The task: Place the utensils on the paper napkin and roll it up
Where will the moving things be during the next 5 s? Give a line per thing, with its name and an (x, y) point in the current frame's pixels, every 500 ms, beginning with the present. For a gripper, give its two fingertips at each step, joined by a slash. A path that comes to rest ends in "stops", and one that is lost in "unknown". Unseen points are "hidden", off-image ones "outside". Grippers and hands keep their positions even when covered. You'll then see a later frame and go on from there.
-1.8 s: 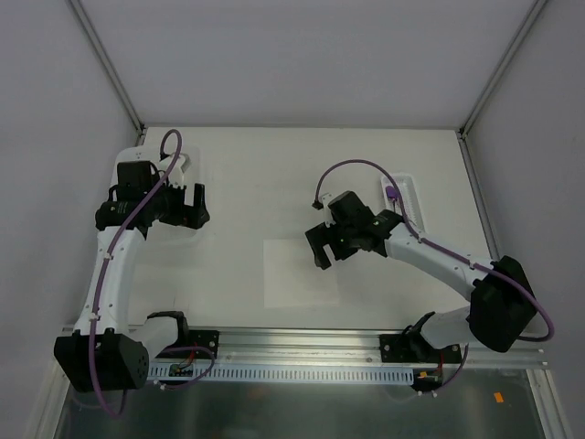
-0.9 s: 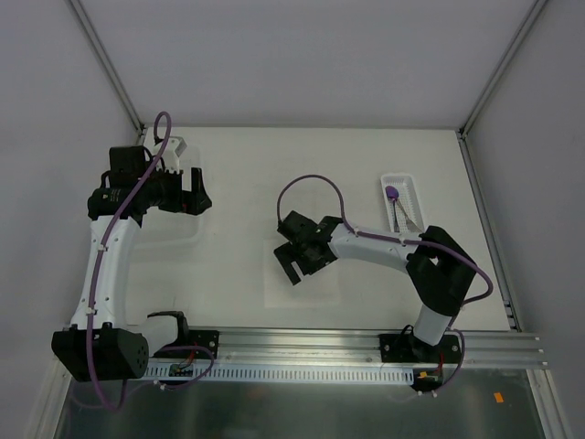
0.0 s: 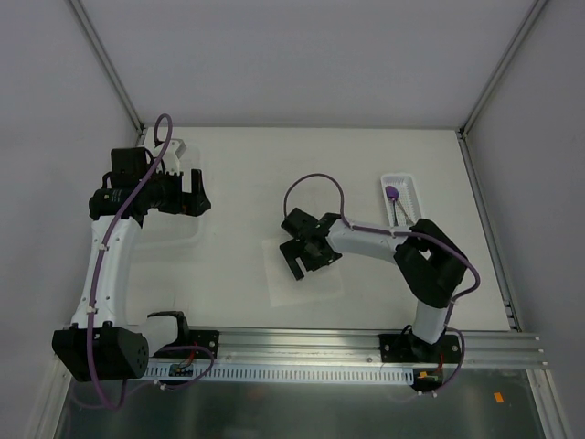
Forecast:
white paper napkin: (303, 268) (312, 261) (317, 258) (317, 257) (315, 256) (313, 253) stops
robot's right gripper: (302, 277)/(327, 263) (316, 260)/(334, 239) (296, 245)/(327, 245) (310, 256)/(337, 258) (307, 260)/(335, 257) (307, 256)/(334, 246) (305, 249)/(332, 240) (403, 180)/(419, 185) (397, 206)/(406, 208) (393, 217)/(400, 219) (396, 212)/(396, 212)

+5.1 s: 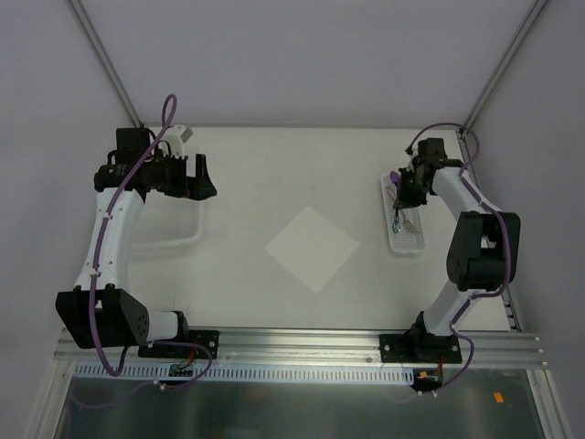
iridescent spoon: (396, 200) (326, 177) (283, 179) (278, 182) (282, 186) (293, 198) (300, 225) (304, 227) stops
robot's left gripper: (191, 186)/(217, 190) (251, 171)/(264, 176) (281, 188)/(287, 188) (283, 182)/(286, 182) (283, 179)/(283, 179) (283, 185)/(283, 185) (301, 229)/(301, 229) (308, 227)/(308, 227) (309, 230)/(309, 230) stops
robot's right gripper: (396, 207)/(396, 207) (329, 179)/(329, 179) (277, 189)/(277, 189) (274, 192)/(274, 192) (274, 191)/(274, 191) (317, 182)/(322, 189) (361, 210)/(389, 216) (372, 222)/(402, 231) (372, 225)/(402, 233) stops

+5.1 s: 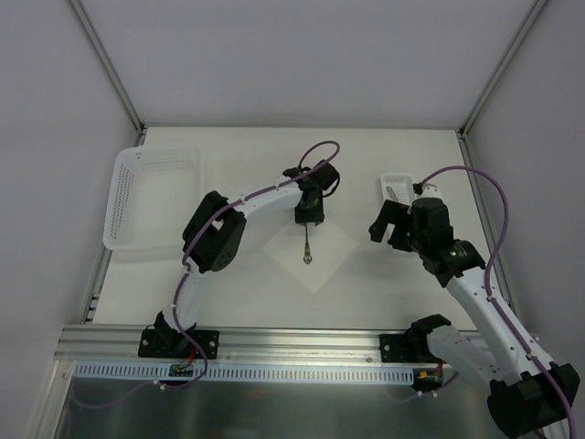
silver fork: (403, 211) (403, 211) (403, 211) (402, 211) (401, 210) (402, 187) (344, 217) (333, 245) (327, 256) (324, 259) (323, 258)
robot's left gripper: (308, 225)/(316, 225) (314, 197)/(322, 198) (284, 205)/(293, 208) (284, 203)/(292, 207) (279, 200)/(286, 203) (275, 192)/(284, 196) (249, 187)/(251, 208) (259, 153)/(262, 170) (287, 250)/(285, 260) (295, 263)/(292, 271) (293, 276)/(293, 277)
robot's right gripper: (371, 228)/(401, 236) (395, 203)/(422, 210) (398, 190)/(412, 191) (395, 207)/(407, 207) (401, 209)/(401, 209) (401, 184)/(401, 184) (342, 212)/(342, 212) (331, 253)/(331, 253) (323, 257)/(323, 257) (318, 259)/(318, 259) (316, 258)/(316, 258)

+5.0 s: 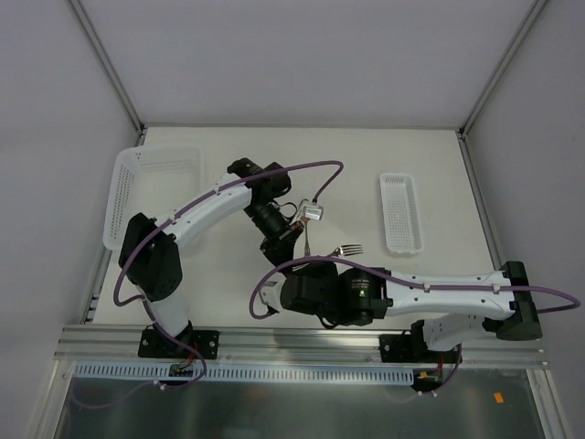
silver fork: (323, 259) (305, 199) (298, 173) (296, 169) (295, 169) (294, 171) (296, 174) (298, 176) (319, 186) (330, 225) (318, 232)
robot's left gripper: (293, 276)/(293, 277) (286, 231)/(286, 231) (294, 202)/(294, 202) (294, 201)/(294, 201) (295, 201)/(295, 201) (295, 202)/(295, 202) (294, 206)/(294, 206) (296, 208)/(296, 208) (274, 203)/(287, 203) (245, 197)/(267, 200) (242, 201)/(264, 202)
robot's right gripper: (316, 258)/(316, 258) (328, 241)/(339, 215) (320, 199)/(345, 197) (295, 175)/(322, 187) (306, 177)/(330, 194) (295, 183)/(309, 191) (294, 174)/(301, 179) (293, 175)/(295, 177) (315, 186)/(315, 186) (328, 227)/(328, 227) (316, 233)/(316, 233)

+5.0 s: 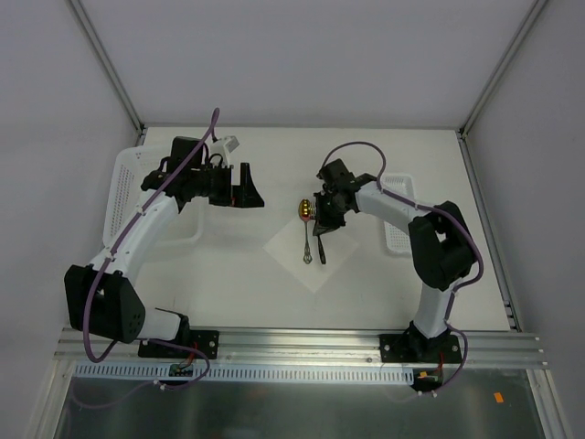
robot's left gripper: (242, 201)/(264, 202) (241, 200)/(263, 203) (241, 201)/(263, 203) (241, 201)/(263, 203) (241, 201)/(262, 203) (241, 201)/(260, 208) (293, 266)/(292, 278) (314, 282)/(312, 293) (318, 287)/(316, 296) (317, 291)/(316, 297) (315, 285)/(314, 293)
robot's right gripper: (316, 233)/(316, 233) (313, 230)/(313, 230) (311, 232)/(311, 232) (309, 232)/(311, 232) (307, 231)/(310, 232) (307, 228)/(311, 230) (332, 212)/(335, 213) (345, 232)/(348, 233) stops

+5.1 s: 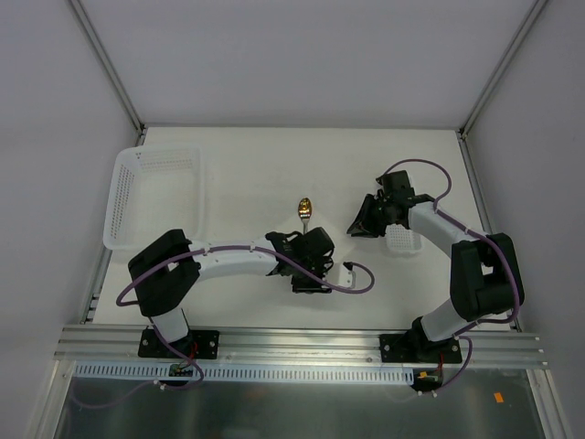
robot's left gripper: (314, 286)/(313, 293) (312, 289)/(311, 295) (312, 295)/(312, 295) (310, 290)/(310, 290) (313, 263)/(313, 263) (311, 248)/(311, 248) (312, 244)/(312, 244) (314, 238)/(314, 238) (313, 239)/(313, 239) (299, 221)/(302, 229) (308, 258)/(309, 258)
robot's right gripper: (348, 232)/(352, 233) (348, 233)/(352, 235) (348, 233)/(352, 235) (348, 233)/(353, 235) (347, 233)/(352, 236) (348, 246)/(352, 247) (337, 250)/(338, 251) (322, 254)/(323, 254) (319, 257)/(319, 257) stops

